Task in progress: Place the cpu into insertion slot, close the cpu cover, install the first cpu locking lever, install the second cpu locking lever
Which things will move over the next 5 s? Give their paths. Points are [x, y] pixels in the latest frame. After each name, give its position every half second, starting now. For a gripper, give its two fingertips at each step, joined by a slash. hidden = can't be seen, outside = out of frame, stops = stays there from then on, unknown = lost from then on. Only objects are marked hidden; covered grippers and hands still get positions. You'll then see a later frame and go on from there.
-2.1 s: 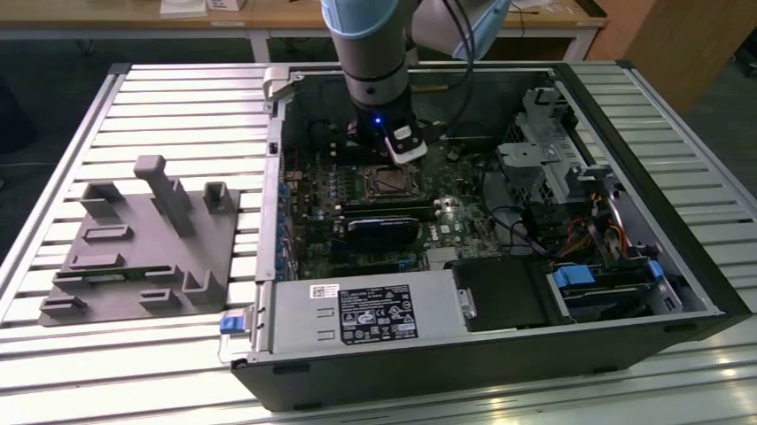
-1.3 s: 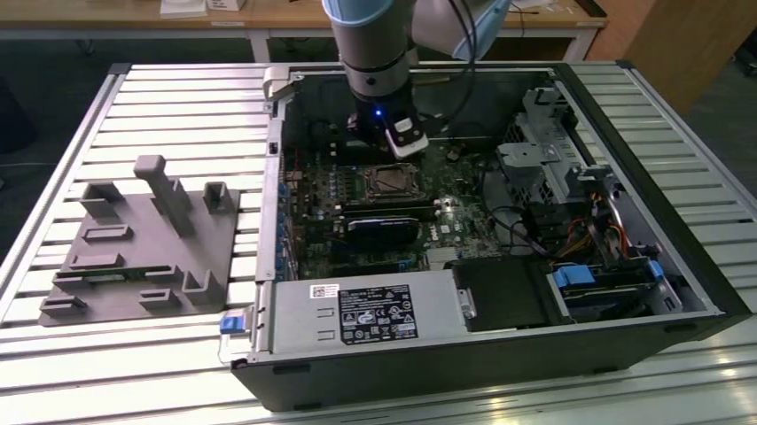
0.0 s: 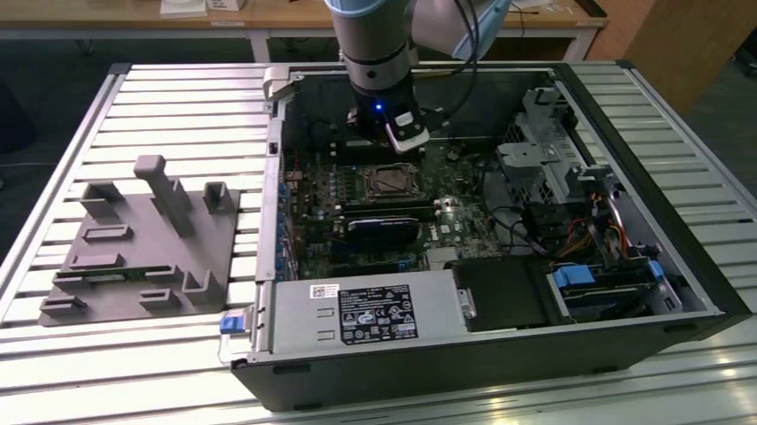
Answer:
gripper: [396, 158]/[396, 158] [394, 161]/[394, 161] [391, 164]/[391, 164] [389, 167]/[389, 167] [389, 172]/[388, 172] [390, 177]/[389, 177] [390, 182]/[390, 182] [390, 182]/[390, 182] [390, 180]/[390, 180] [391, 175]/[391, 175] [392, 174]/[391, 174]

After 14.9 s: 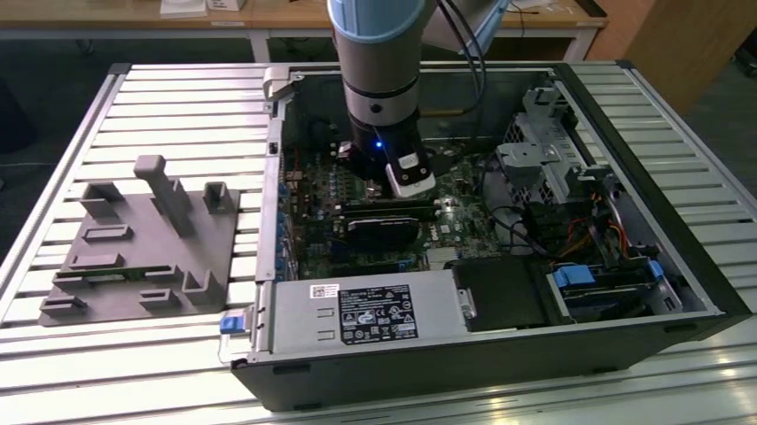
gripper: [389, 198]/[389, 198] [388, 201]/[387, 201] [387, 202]/[387, 202] [387, 200]/[386, 200] [384, 201]/[383, 201] [383, 203]/[382, 203] [380, 202]/[379, 202] [376, 202]/[376, 202] [374, 201]/[374, 201] stops

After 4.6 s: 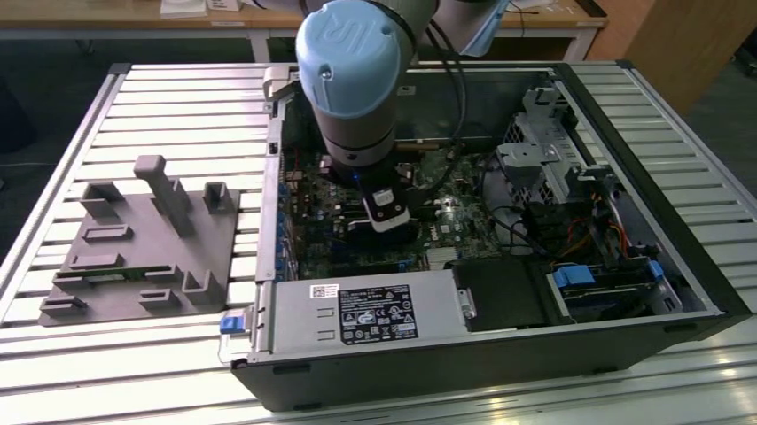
gripper: [371, 200]/[371, 200] [370, 199]/[370, 199] [371, 191]/[370, 190] [371, 184]/[371, 183] [372, 177]/[371, 177] [374, 175]/[373, 175] [377, 176]/[377, 175] [380, 177]/[380, 177] [383, 179]/[383, 179] [386, 184]/[385, 184] [386, 188]/[385, 188]

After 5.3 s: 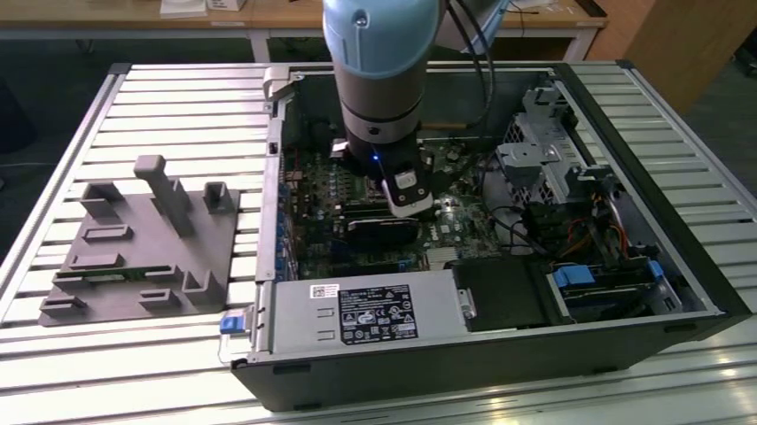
gripper: [385, 191]/[384, 191] [384, 194]/[383, 194] [382, 197]/[382, 197] [379, 200]/[378, 199] [375, 200]/[375, 200] [374, 200]/[374, 200] [373, 201]/[373, 201] [371, 201]/[371, 201] stops

